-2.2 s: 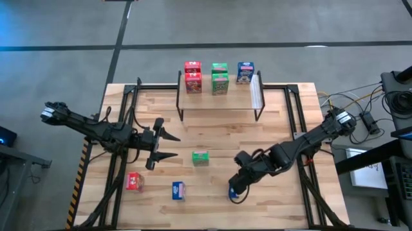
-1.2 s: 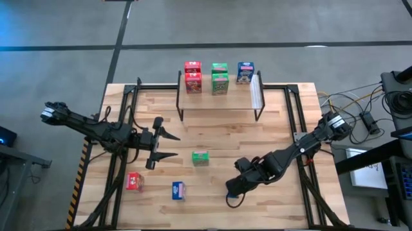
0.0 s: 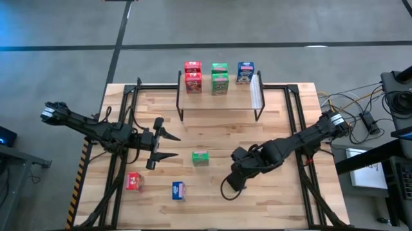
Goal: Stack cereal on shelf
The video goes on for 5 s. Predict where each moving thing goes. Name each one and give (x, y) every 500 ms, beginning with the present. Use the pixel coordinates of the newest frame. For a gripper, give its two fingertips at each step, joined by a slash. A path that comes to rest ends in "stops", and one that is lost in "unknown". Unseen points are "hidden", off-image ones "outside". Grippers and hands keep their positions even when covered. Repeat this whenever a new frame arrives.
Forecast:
robot's right gripper: (235, 181)/(242, 174) (237, 184)/(245, 178) (234, 182)/(243, 177) (236, 181)/(244, 176) (232, 182)/(239, 174) (234, 185)/(240, 177) (233, 191)/(239, 182) (231, 187)/(236, 178) stops

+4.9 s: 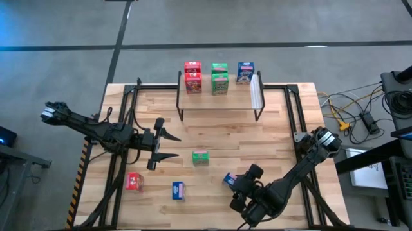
blue cereal box: (231, 181) (230, 181) (230, 181) (233, 162) (235, 144) (238, 123) (240, 98) (242, 94) (243, 93) stops
robot's right gripper: (230, 187)/(236, 177) (229, 186)/(234, 176) (230, 186)/(234, 178) (230, 186)/(233, 179) (234, 166)/(236, 158) (240, 119)/(243, 112) (241, 101)/(244, 94) (242, 95)/(244, 89) (244, 91)/(245, 85) (243, 90)/(245, 84) (243, 90)/(246, 81)

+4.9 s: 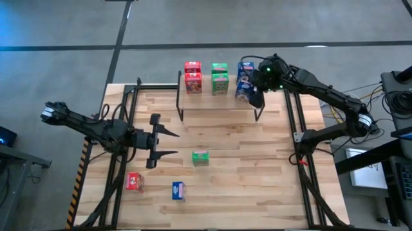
robot's left gripper: (179, 137)/(178, 151) (178, 124)/(181, 137) (179, 126)/(181, 138) stops
robot's right gripper: (243, 91)/(246, 83) (241, 88)/(244, 79) (243, 105)/(244, 103) (248, 96)/(248, 96) (247, 95)/(247, 95) (244, 97)/(244, 97) (243, 95)/(243, 95) (233, 96)/(233, 96) (230, 97)/(230, 97) (230, 88)/(230, 88) (235, 85)/(235, 85)

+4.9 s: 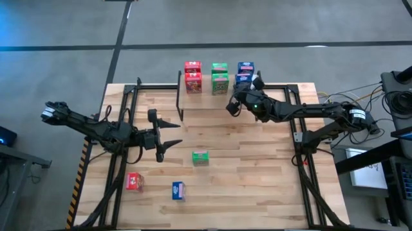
robot's left gripper: (181, 127)/(182, 139) (181, 127)/(182, 139) (181, 127)/(182, 139) (181, 127)/(182, 139) (181, 127)/(182, 139) (181, 127)/(182, 139) (181, 127)/(182, 139) (181, 127)/(182, 139) (180, 126)/(182, 139) (185, 130)/(187, 142) (193, 136)/(195, 149)
robot's right gripper: (233, 85)/(233, 85) (233, 83)/(233, 83) (243, 70)/(243, 70) (246, 72)/(246, 72) (248, 73)/(248, 73) (247, 71)/(247, 71) (241, 75)/(241, 75) (242, 77)/(242, 77) (238, 80)/(238, 80) (232, 105)/(232, 105) (239, 120)/(239, 120)

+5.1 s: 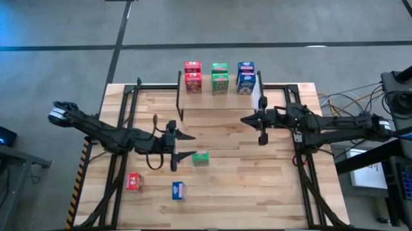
green cereal box: (200, 158) (200, 158) (200, 158) (200, 158) (200, 158) (200, 158) (200, 158) (200, 158) (204, 148) (209, 137) (214, 121)
robot's left gripper: (196, 139)/(197, 151) (201, 147)/(202, 158) (201, 147)/(202, 158) (202, 150)/(202, 161) (201, 147)/(202, 162) (202, 150)/(202, 165) (201, 150)/(202, 163) (201, 152)/(202, 161) (201, 153)/(202, 160) (209, 147)/(208, 155) (214, 116)/(213, 124)
robot's right gripper: (241, 120)/(241, 120) (249, 126)/(249, 126) stops

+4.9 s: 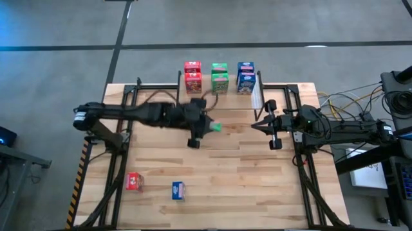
green cereal box: (213, 127) (217, 101) (218, 99) (218, 99) (218, 97) (218, 96) stops
robot's left gripper: (213, 121)/(212, 130) (217, 94)/(217, 102) (218, 93)/(218, 100) (219, 93)/(219, 101) (219, 91)/(220, 100) (218, 87)/(219, 98) (207, 89)/(208, 100) (209, 93)/(209, 96) (209, 95)/(210, 96) (211, 95)/(211, 97) (209, 100)/(210, 102)

